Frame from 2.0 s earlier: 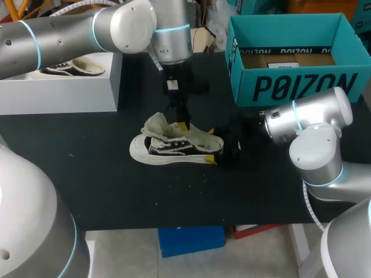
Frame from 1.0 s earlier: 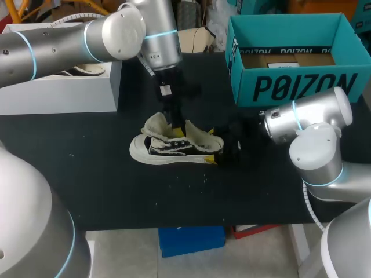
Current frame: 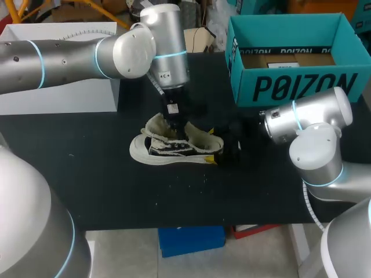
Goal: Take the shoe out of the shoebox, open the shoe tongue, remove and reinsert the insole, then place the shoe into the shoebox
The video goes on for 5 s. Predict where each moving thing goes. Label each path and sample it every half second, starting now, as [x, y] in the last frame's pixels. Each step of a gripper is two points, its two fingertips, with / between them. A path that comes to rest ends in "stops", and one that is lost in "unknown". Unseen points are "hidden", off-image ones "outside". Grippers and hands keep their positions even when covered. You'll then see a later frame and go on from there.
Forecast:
robot's left gripper: [186, 155]/[186, 155] [184, 157]/[184, 157] [184, 159]/[184, 159] [184, 155]/[182, 159] [182, 153]/[180, 159] [182, 154]/[180, 161] [177, 148]/[174, 155] [178, 145]/[174, 153] [176, 151]/[176, 151] stops

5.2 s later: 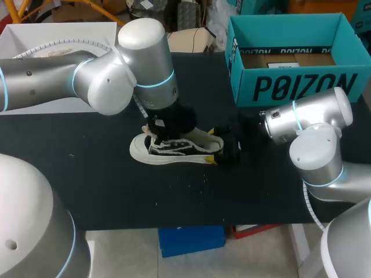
robot's left gripper: [177, 149]/[177, 149] [177, 142]/[177, 142] [178, 142]/[178, 142] [182, 139]/[182, 139] [185, 140]/[185, 140] [188, 139]/[188, 139] [186, 136]/[186, 136] [182, 140]/[182, 140] [184, 154]/[184, 154] [186, 158]/[186, 158] [187, 154]/[185, 159]

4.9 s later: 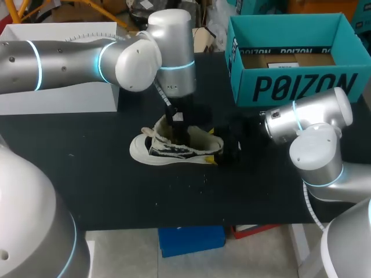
robot's left gripper: [187, 154]/[185, 159] [182, 153]/[182, 160] [181, 153]/[180, 160] [182, 151]/[180, 159] [182, 158]/[182, 159] [186, 161]/[186, 161] [187, 161]/[187, 161] [186, 154]/[186, 155] [185, 152]/[185, 153] [183, 149]/[183, 149] [182, 147]/[182, 147]

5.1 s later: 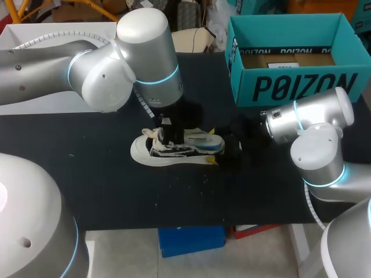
blue insole: [182, 144] [182, 144] [184, 147] [184, 147] [185, 147] [186, 147] [188, 146] [189, 146] [191, 145] [195, 141] [222, 115]
robot's left gripper: [181, 147]/[181, 147] [181, 146]/[181, 147] [188, 146]/[183, 157] [190, 147]/[188, 153] [198, 149]/[195, 156] [199, 149]/[197, 156] [206, 148]/[204, 153] [208, 149]/[207, 150] [209, 149]/[208, 150] [206, 144]/[205, 146] [230, 112]/[229, 114]

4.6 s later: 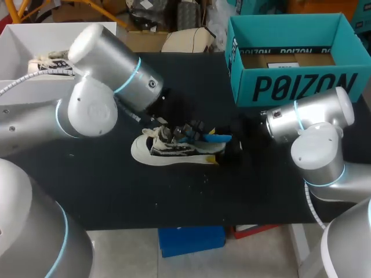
blue insole: [195, 140] [229, 109] [225, 100] [221, 92] [218, 86] [215, 84] [213, 74] [212, 64] [212, 58] stops
robot's left gripper: [207, 140]/[207, 142] [236, 104]/[235, 106] [238, 97]/[236, 99] [230, 79]/[229, 81] [220, 75]/[219, 77] [218, 70]/[217, 72] [210, 46]/[210, 47] [206, 39]/[205, 40] [206, 33]/[205, 34] stops
robot's right gripper: [205, 159]/[206, 140] [205, 159]/[206, 140] [205, 159]/[206, 140] [205, 159]/[206, 140] [205, 159]/[206, 140] [205, 159]/[206, 140] [205, 159]/[206, 140] [205, 159]/[206, 140] [205, 159]/[206, 140] [214, 160]/[211, 137] [226, 152]/[218, 131]

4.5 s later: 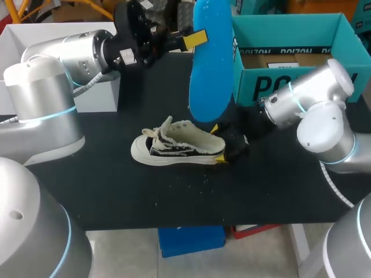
robot's right gripper: [214, 160]/[211, 137] [226, 152]/[218, 131] [219, 152]/[215, 131] [216, 155]/[214, 132] [211, 152]/[209, 130] [208, 149]/[208, 125] [209, 149]/[209, 125] [212, 156]/[212, 132] [214, 160]/[214, 137] [224, 148]/[221, 125] [214, 138]/[208, 117]

